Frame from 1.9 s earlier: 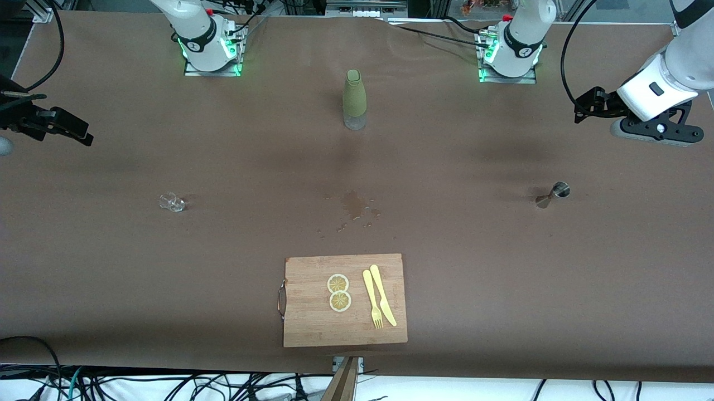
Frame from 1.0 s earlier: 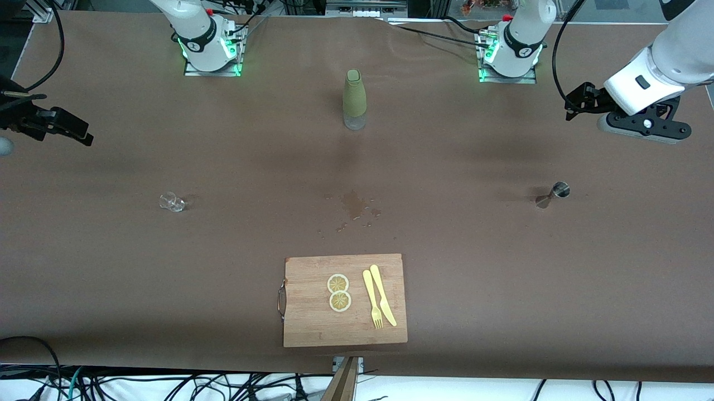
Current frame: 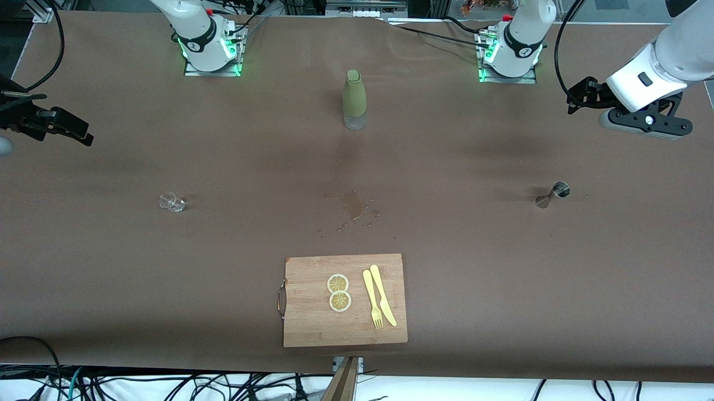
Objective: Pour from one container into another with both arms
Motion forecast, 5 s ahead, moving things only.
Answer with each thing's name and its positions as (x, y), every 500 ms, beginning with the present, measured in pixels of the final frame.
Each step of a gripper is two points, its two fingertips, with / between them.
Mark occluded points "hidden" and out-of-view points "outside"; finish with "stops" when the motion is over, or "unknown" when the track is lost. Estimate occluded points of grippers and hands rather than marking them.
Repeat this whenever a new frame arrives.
robot's left gripper: (571, 110)/(614, 118) (571, 110)/(614, 118) (571, 110)/(614, 118) (573, 108)/(616, 116) (601, 108)/(643, 118) (639, 102)/(676, 119) (664, 113)/(691, 138) (667, 121)/(686, 152) (655, 139)/(666, 171) (626, 153)/(632, 185) (599, 163)/(602, 193)
robot's right gripper: (45, 137)/(89, 142) (46, 137)/(89, 142) (46, 137)/(89, 142) (46, 137)/(90, 142) (58, 146)/(101, 148) (62, 169)/(100, 150) (77, 190)/(102, 164) (91, 206)/(107, 175) (126, 220)/(132, 188) (156, 223)/(159, 194) (166, 218)/(167, 190)

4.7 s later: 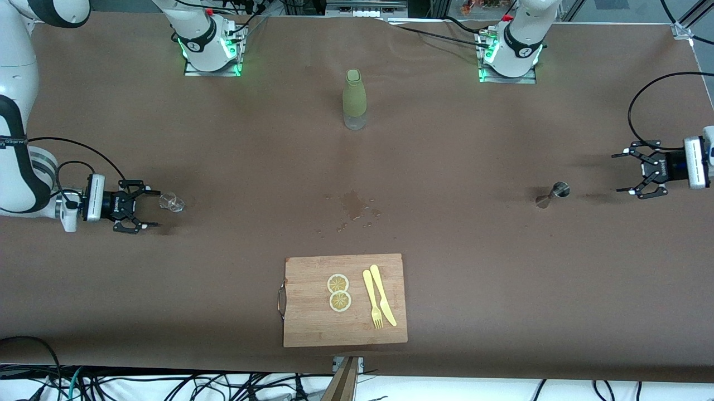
small clear glass cup: (172, 203) (172, 203) (173, 203) (173, 203) (174, 207) (187, 208) (206, 210) (235, 211) (259, 207) (280, 204) (304, 198)
metal jigger: (553, 195) (553, 195) (553, 195) (553, 195) (553, 195) (553, 195) (555, 198) (550, 201) (537, 204) (508, 212) (472, 221)
robot's left gripper: (611, 159)/(616, 190) (588, 167)/(591, 197) (567, 174)/(568, 203) (553, 184)/(556, 212) (542, 187)/(545, 213) (537, 194)/(538, 206) (536, 201)/(537, 204) (535, 202)/(536, 205) (520, 204)/(520, 207) (494, 212)/(494, 215) (456, 223)/(456, 226)
robot's right gripper: (158, 222)/(160, 194) (170, 217)/(171, 189) (173, 212)/(173, 191) (178, 209)/(178, 195) (178, 216)/(178, 201) (191, 217)/(189, 200) (209, 220)/(206, 203) (239, 220)/(237, 203) (262, 217)/(260, 199) (278, 215)/(278, 197) (298, 207)/(299, 190)

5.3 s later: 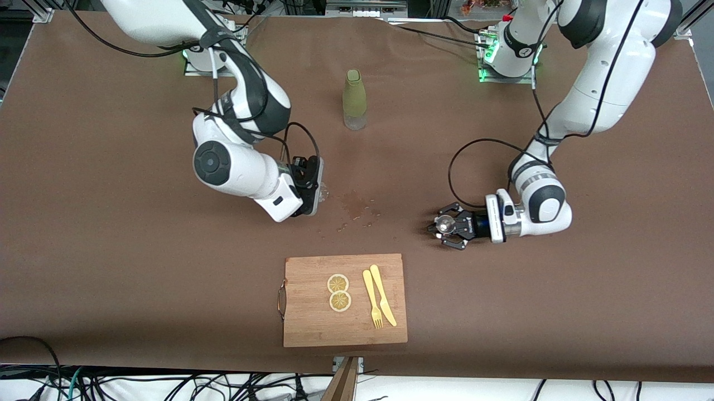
small clear glass cup: (320, 194) (330, 192) hidden hidden hidden hidden hidden (347, 197) (347, 197) hidden hidden
metal jigger: (442, 226) (411, 228) (379, 219) (365, 214) (360, 212) (355, 209) (351, 207) stops
robot's left gripper: (426, 228)/(427, 231) (394, 231)/(395, 234) (362, 225)/(363, 228) (350, 222)/(351, 225) (344, 219)/(345, 222) (339, 215)/(341, 218) (336, 212)/(337, 214) stops
robot's right gripper: (311, 202)/(314, 185) (319, 197)/(322, 180) (318, 209)/(322, 192) (316, 211)/(320, 195) (320, 206)/(323, 189) (322, 201)/(325, 185) (322, 200)/(324, 184) (326, 194)/(327, 178) (324, 195)/(326, 179) (323, 198)/(325, 182) (321, 205)/(324, 189)

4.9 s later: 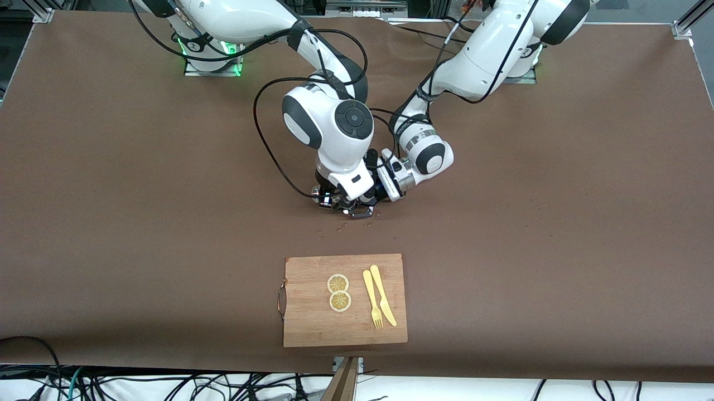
small clear glass cup: hidden hidden (348, 198) (348, 197) (347, 196) (347, 196) hidden hidden (302, 214) (263, 215) (221, 214)
metal jigger: (348, 205) (348, 205) (348, 205) (347, 204) (346, 203) (346, 203) (346, 203) hidden (358, 214) (381, 225) (412, 235)
robot's left gripper: (332, 209)/(334, 212) (332, 209)/(334, 212) (332, 209)/(334, 212) (333, 209)/(334, 212) (330, 207)/(331, 209) (330, 207)/(331, 210) (330, 207)/(331, 210) (332, 210)/(333, 213) (341, 220)/(343, 223) (354, 230)/(356, 233) (396, 247)/(398, 250)
robot's right gripper: (321, 203)/(324, 188) (321, 207)/(323, 191) (322, 208)/(324, 192) (322, 210)/(323, 194) (324, 209)/(325, 194) (326, 209)/(326, 194) (330, 206)/(331, 190) (329, 207)/(334, 191) (300, 217)/(308, 200) (255, 222)/(264, 205) (219, 221)/(227, 205)

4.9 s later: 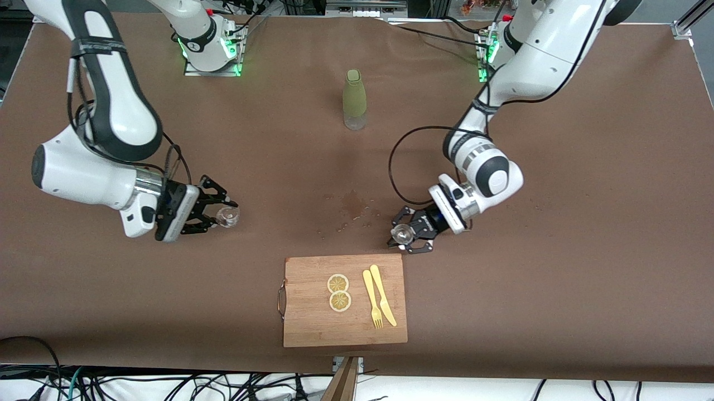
small clear glass cup: (226, 216) (204, 209) (181, 202) (173, 200) stops
metal jigger: (402, 236) (444, 230) (486, 225) (516, 212) (539, 195) (543, 192) stops
robot's left gripper: (386, 244)/(388, 248) (417, 242)/(418, 245) (466, 231)/(467, 234) (498, 212)/(499, 215) (521, 194)/(521, 197) (526, 190)/(526, 193) (531, 187)/(531, 190) (528, 185)/(528, 188) (528, 182)/(528, 191) (534, 173)/(535, 200) (558, 176)/(559, 203)
robot's right gripper: (227, 223)/(235, 207) (196, 217)/(202, 201) (173, 208)/(179, 194) (169, 205)/(174, 191) (169, 210)/(175, 194) (156, 221)/(168, 194) (149, 214)/(160, 187) (134, 205)/(144, 177) (100, 188)/(117, 161) (98, 177)/(126, 157) (117, 167)/(153, 161)

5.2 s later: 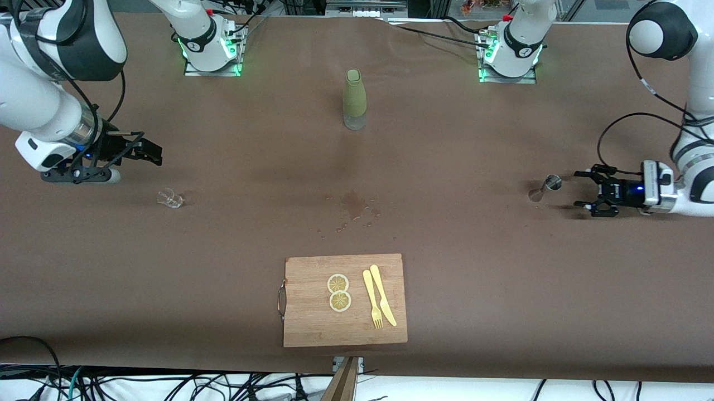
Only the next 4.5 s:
robot's left gripper: (576, 175)/(576, 203) (615, 167)/(611, 198) (628, 159)/(626, 195) (607, 152)/(615, 185) (576, 151)/(592, 178) (556, 148)/(583, 167) (575, 144)/(609, 157) (575, 127)/(615, 136) (585, 121)/(629, 125) (583, 116)/(627, 120)
robot's right gripper: (120, 162)/(158, 162) (92, 138)/(131, 147) (57, 114)/(99, 125) (54, 116)/(96, 125) (56, 117)/(98, 125) (58, 118)/(100, 126) stops

